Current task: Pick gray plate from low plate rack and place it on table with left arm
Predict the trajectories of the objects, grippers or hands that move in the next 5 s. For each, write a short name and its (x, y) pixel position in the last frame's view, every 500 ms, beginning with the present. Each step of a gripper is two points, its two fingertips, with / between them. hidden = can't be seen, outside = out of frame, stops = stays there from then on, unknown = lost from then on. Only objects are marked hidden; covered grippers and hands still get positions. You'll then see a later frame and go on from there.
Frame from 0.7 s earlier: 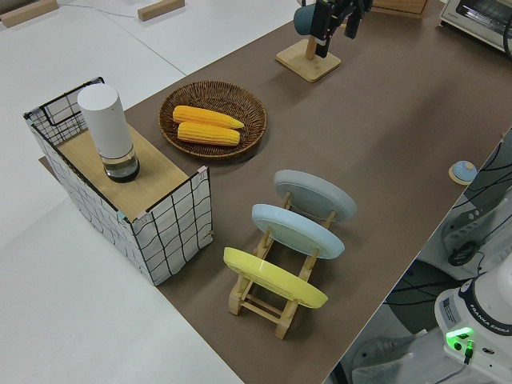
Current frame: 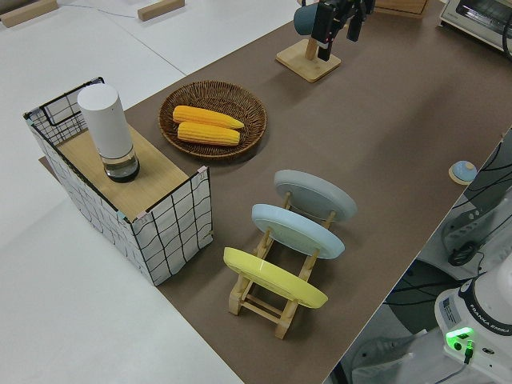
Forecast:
robot's left gripper: (349, 40)/(323, 58) (356, 45)/(330, 63) (376, 57)/(352, 76) (386, 75)/(363, 95) (377, 88)/(355, 109) (355, 112)/(333, 137) (342, 133)/(321, 156) (324, 161)/(308, 184) (320, 174)/(306, 197) (315, 185)/(304, 205) (309, 192)/(307, 196)

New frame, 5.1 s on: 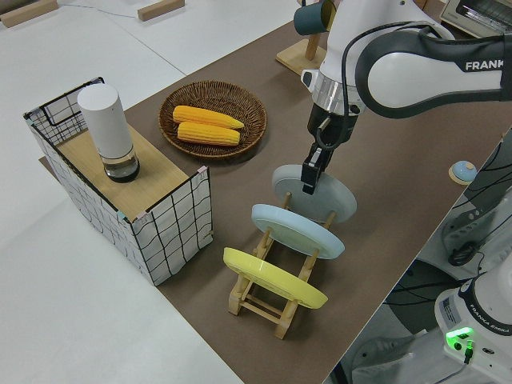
gray plate: (314, 194) (322, 175) (334, 152) (347, 134) (356, 132) (364, 130) (369, 131) (368, 138) (367, 145) (366, 149) (365, 153)
robot's left gripper: (310, 191)/(307, 194) (314, 171)/(312, 174) (327, 145)/(324, 149) (344, 121)/(342, 125) (363, 104)/(360, 109) (359, 120)/(356, 124) (359, 136)/(356, 140) (357, 147)/(353, 151) (360, 144)/(350, 156) (361, 138)/(342, 160) (347, 120)/(321, 143)

